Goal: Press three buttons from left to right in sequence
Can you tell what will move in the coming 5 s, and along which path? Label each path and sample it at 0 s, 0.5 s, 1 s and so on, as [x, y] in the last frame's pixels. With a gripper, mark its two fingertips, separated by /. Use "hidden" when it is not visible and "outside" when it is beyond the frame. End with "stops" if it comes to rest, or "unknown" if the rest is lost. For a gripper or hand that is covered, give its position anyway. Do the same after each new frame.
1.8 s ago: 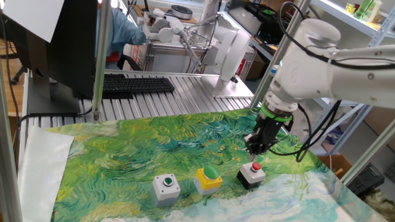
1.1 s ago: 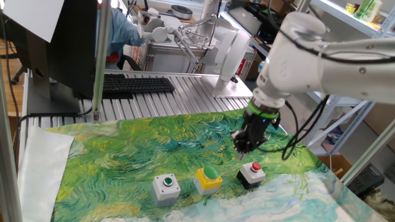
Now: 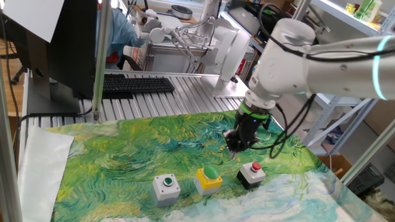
gripper: [227, 157]/[227, 157] [225, 158]/[225, 158] [222, 159]/[222, 159] [221, 162]/[221, 162] stops

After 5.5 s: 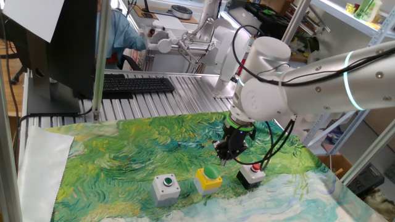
gripper: [221, 164]/[221, 164] [221, 164]/[221, 164] [221, 164]/[221, 164] [217, 163]/[217, 163] [213, 163]/[213, 163] [215, 164]/[215, 164] [212, 166]/[212, 166] stops

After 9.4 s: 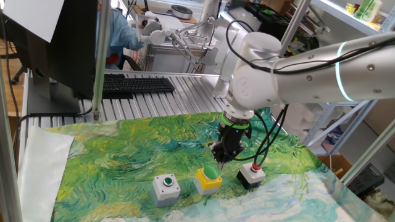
gripper: [219, 168]/[219, 168] [220, 169]/[220, 169] [219, 169]/[219, 169] [219, 169]/[219, 169] [219, 169]/[219, 169] [219, 169]/[219, 169] [219, 169]/[219, 169] [219, 169]/[219, 169] [218, 170]/[218, 170] [217, 172]/[217, 172] [211, 173]/[211, 173]

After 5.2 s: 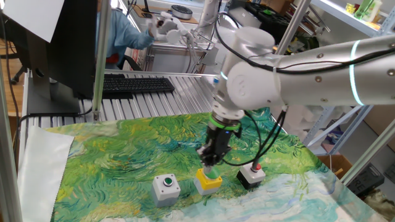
gripper: [203, 172]/[203, 172] [183, 178]/[183, 178] [181, 170]/[181, 170] [175, 173]/[175, 173] [175, 173]/[175, 173] [173, 169]/[173, 169] [172, 171]/[172, 171] [171, 171]/[171, 171] [169, 174]/[169, 174] [169, 177]/[169, 177] [168, 178]/[168, 178]

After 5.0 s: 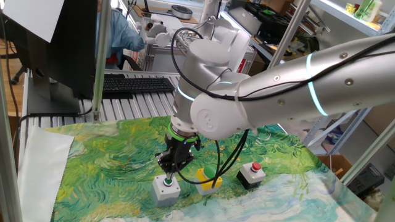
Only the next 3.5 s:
gripper: [169, 177]/[169, 177] [168, 180]/[168, 180] [167, 180]/[167, 180] [179, 167]/[179, 167] [181, 168]/[181, 168] [197, 166]/[197, 166] [209, 168]/[209, 168] [208, 168]/[208, 168]

